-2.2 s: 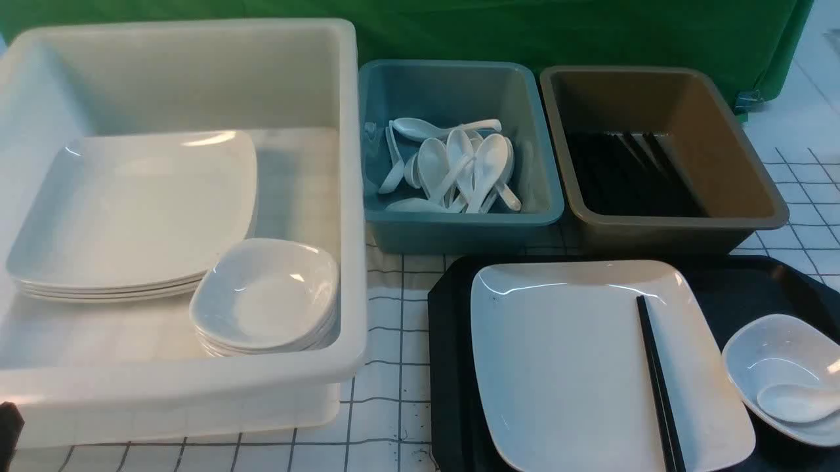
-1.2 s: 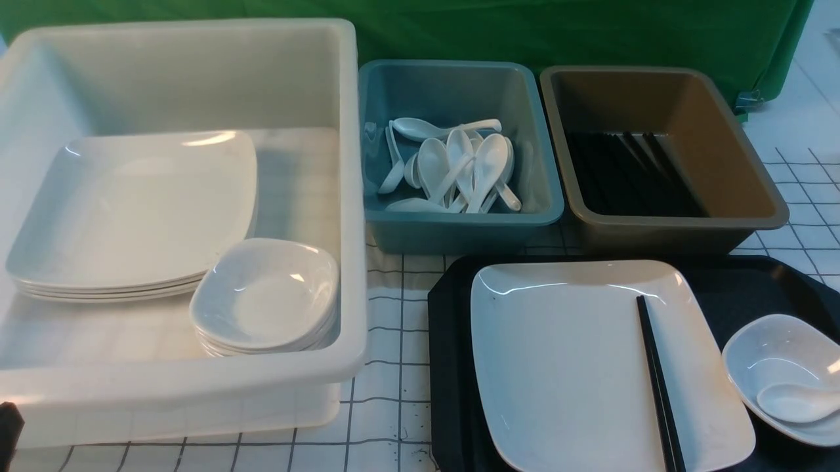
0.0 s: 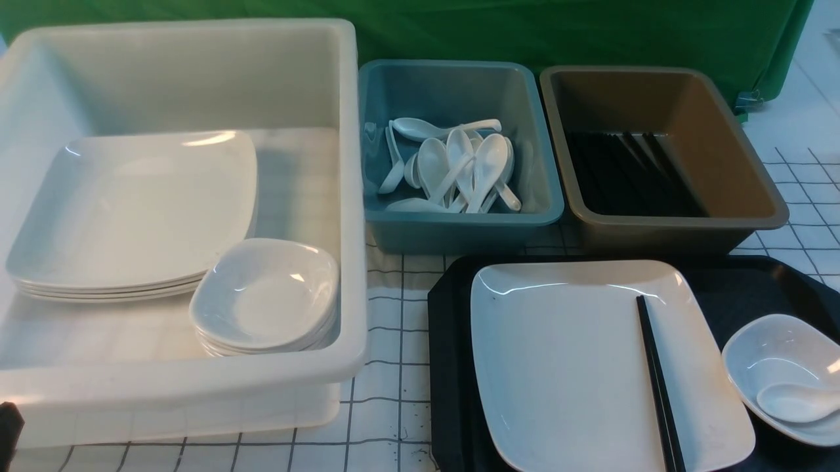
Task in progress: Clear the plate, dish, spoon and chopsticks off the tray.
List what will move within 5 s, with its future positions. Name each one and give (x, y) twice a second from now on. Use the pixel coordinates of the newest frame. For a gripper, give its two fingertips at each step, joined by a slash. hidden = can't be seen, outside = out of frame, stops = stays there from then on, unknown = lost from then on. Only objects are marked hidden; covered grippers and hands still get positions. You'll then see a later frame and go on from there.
black chopsticks: (660, 388) (660, 388) (660, 388) (660, 388) (660, 388) (660, 388) (661, 388) (663, 387) (666, 386) (698, 223) (682, 108)
robot's right gripper: outside outside outside (782, 438)/(824, 436) (672, 432)/(721, 417) (654, 412)/(709, 399) (645, 433)/(693, 425) (642, 430)/(684, 422) (662, 428)/(675, 426) (708, 185)/(723, 184) (657, 112)/(669, 112)

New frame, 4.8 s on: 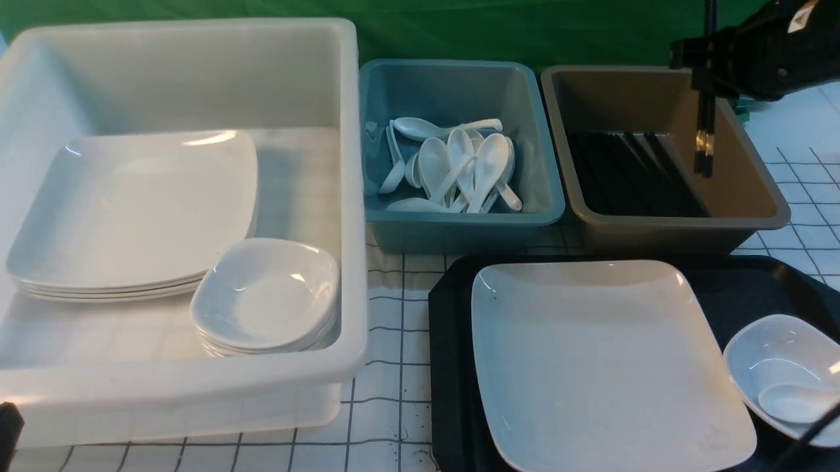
black chopsticks: (707, 72) (643, 163) (635, 173) stops
white soup spoon: (806, 403) (806, 403) (806, 403) (806, 403) (806, 403) (806, 403) (810, 365) (819, 272) (629, 124) (493, 137) (492, 159)
robot's right gripper: (694, 85)/(708, 85) (645, 157)/(668, 158) (802, 146)/(809, 145) outside outside outside outside outside outside (474, 72)/(505, 74) (597, 54)/(599, 53)

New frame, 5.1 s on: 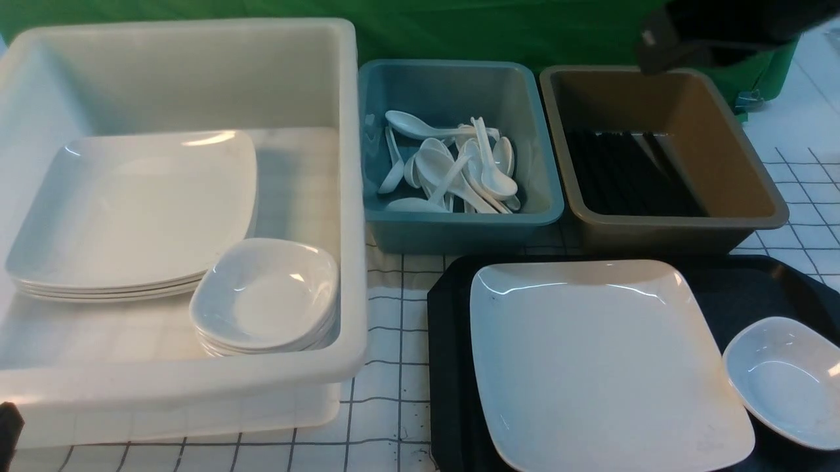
large white square plate: (605, 367) (605, 367) (605, 367) (605, 367) (605, 367) (605, 367) (605, 367) (607, 367) (611, 366) (644, 367) (641, 378)
small white dish: (791, 383) (791, 383) (791, 383) (791, 383) (791, 383) (791, 383) (791, 383) (792, 382) (795, 381) (812, 371) (821, 436)
robot's left gripper: (1, 416)/(6, 416) (1, 416)/(6, 416) outside outside (206, 219)/(209, 217) (422, 397)/(432, 397) (524, 470)/outside (481, 455)/(525, 457) (499, 462)/(541, 459) (524, 437)/(545, 435) (521, 426)/(531, 425)
robot's right gripper: (651, 65)/(652, 64) outside outside outside outside outside outside outside outside outside outside

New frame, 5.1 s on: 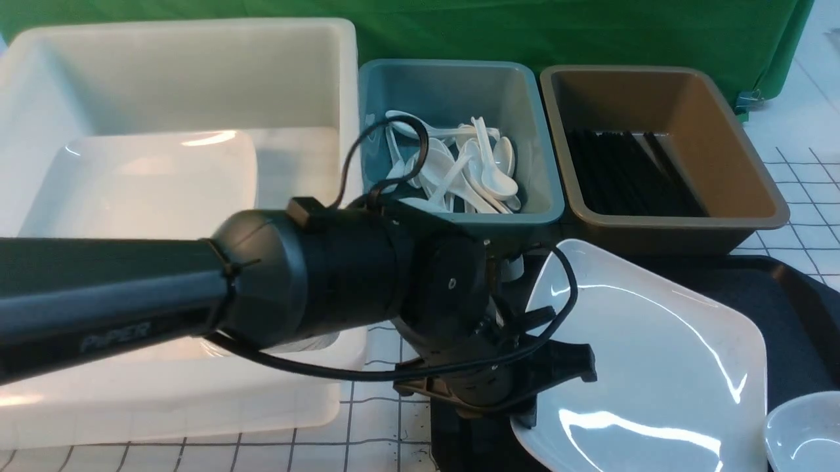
large white square plate: (640, 380) (626, 371) (526, 233) (427, 94) (115, 85) (95, 130) (118, 154) (124, 161) (130, 177) (135, 193) (138, 203)
robot's left gripper: (518, 415)/(526, 414) (528, 326)/(531, 326) (518, 270)/(521, 270) (264, 26)/(267, 23) outside outside outside outside/(15, 156) outside/(17, 140) (18, 180)/(19, 179) (351, 255)/(354, 254)

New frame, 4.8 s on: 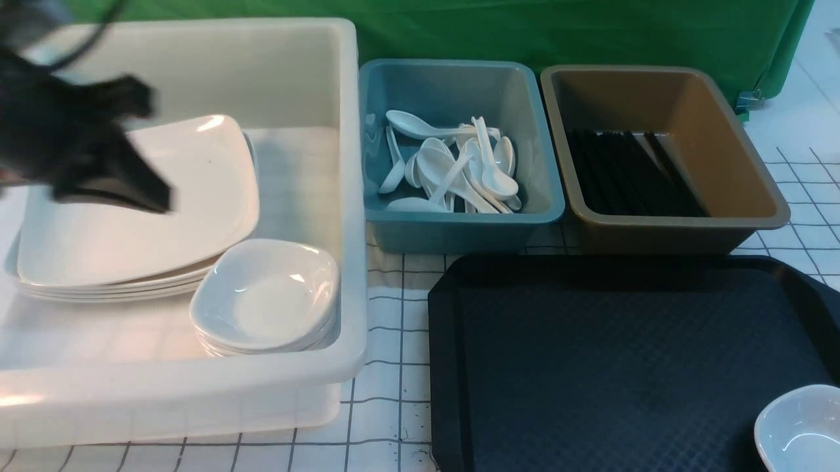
small white dish: (815, 442) (815, 442) (815, 442) (813, 427) (802, 355) (643, 219) (351, 136) (256, 234) (259, 264) (261, 288) (261, 288)
robot's left gripper: (162, 199)/(162, 199) (571, 377)/(598, 380) (757, 456)/(817, 461) (750, 458)/(804, 459) (778, 454)/(783, 453) (639, 121)/(641, 120) (239, 136)/(241, 136) (218, 210)/(220, 210) (219, 244)/(223, 244) (169, 188)/(205, 198) (79, 217)/(83, 217)

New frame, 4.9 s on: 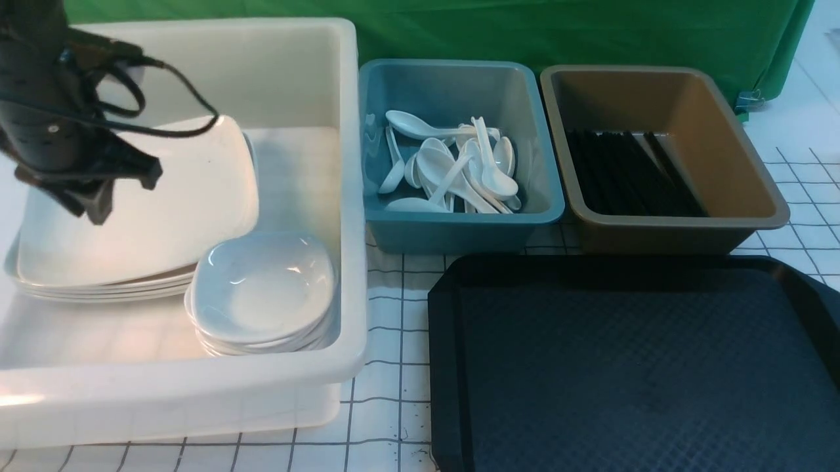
robot's left gripper: (85, 205)/(99, 209) (48, 252)/(48, 252) (46, 236)/(47, 236) (53, 263)/(54, 263) (16, 232)/(17, 232) outside (9, 85)/(9, 85) (52, 89)/(53, 89) (53, 86)/(54, 86) (46, 78)/(47, 78) (17, 156)/(18, 156)

